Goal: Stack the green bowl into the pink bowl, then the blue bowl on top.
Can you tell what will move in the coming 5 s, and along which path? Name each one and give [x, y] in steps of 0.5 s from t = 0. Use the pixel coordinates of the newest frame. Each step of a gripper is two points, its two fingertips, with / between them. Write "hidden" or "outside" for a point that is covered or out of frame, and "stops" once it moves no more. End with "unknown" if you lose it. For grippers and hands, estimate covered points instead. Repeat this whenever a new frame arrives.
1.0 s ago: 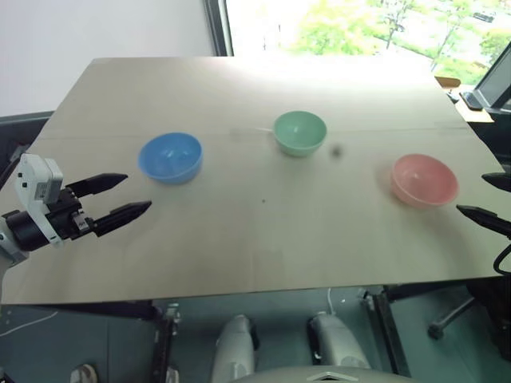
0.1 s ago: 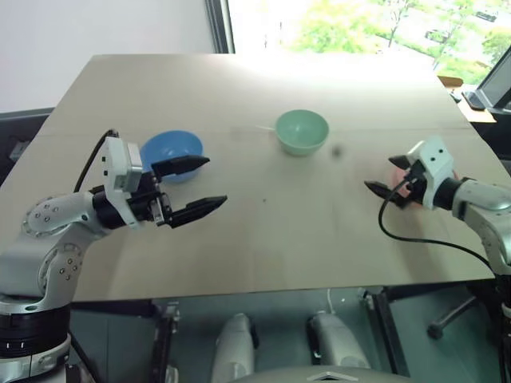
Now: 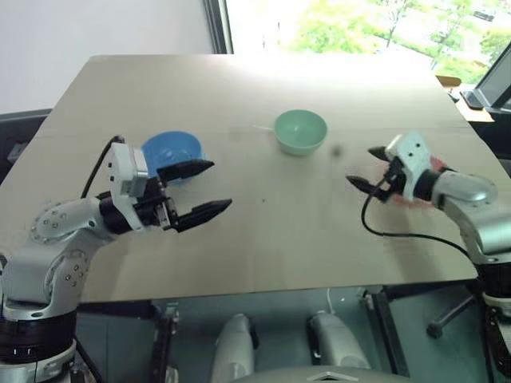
pink bowl: [424, 181] [424, 181] [430, 172] [347, 182] [331, 184] [331, 184] [331, 184] [333, 184] [335, 184] [335, 184] [340, 185]
green bowl: [301, 133] [301, 133] [301, 133] [301, 133] [301, 133] [301, 133] [299, 128] [322, 146] [340, 175] [337, 184] [342, 184]
left gripper: [215, 164]/[232, 200] [209, 171]/[229, 208] [216, 170]/[232, 211] [214, 174]/[234, 211] [215, 176]/[235, 213] [201, 171]/[226, 202] [194, 179]/[221, 209] [199, 170]/[225, 200] [202, 162]/[227, 192] [177, 156]/[203, 184] [177, 158]/[187, 174]
right gripper: [367, 150]/[346, 177] [412, 166]/[386, 188] [414, 176]/[407, 184] [333, 186]/[325, 199] [307, 164]/[292, 198] [295, 136]/[275, 158] [291, 138]/[286, 144] [316, 159]/[311, 168] [327, 169]/[322, 186] [330, 149]/[312, 187] [312, 134]/[295, 179]

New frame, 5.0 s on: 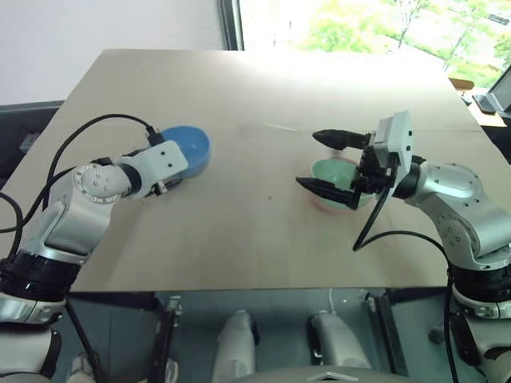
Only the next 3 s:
blue bowl: [179, 152] [173, 136] [218, 123] [310, 112] [359, 136] [355, 173] [348, 173]
left gripper: [177, 158]/[187, 174] [180, 157]/[185, 164] [222, 148]/[227, 154] [296, 143]/[296, 148] [335, 158]/[334, 164] [354, 141]/[336, 175] [262, 148]/[271, 180]
right gripper: [312, 134]/[295, 179] [318, 130]/[299, 175] [346, 140]/[324, 179] [447, 177]/[422, 211] [482, 193]/[450, 228] [479, 191]/[446, 226] [452, 182]/[426, 218]

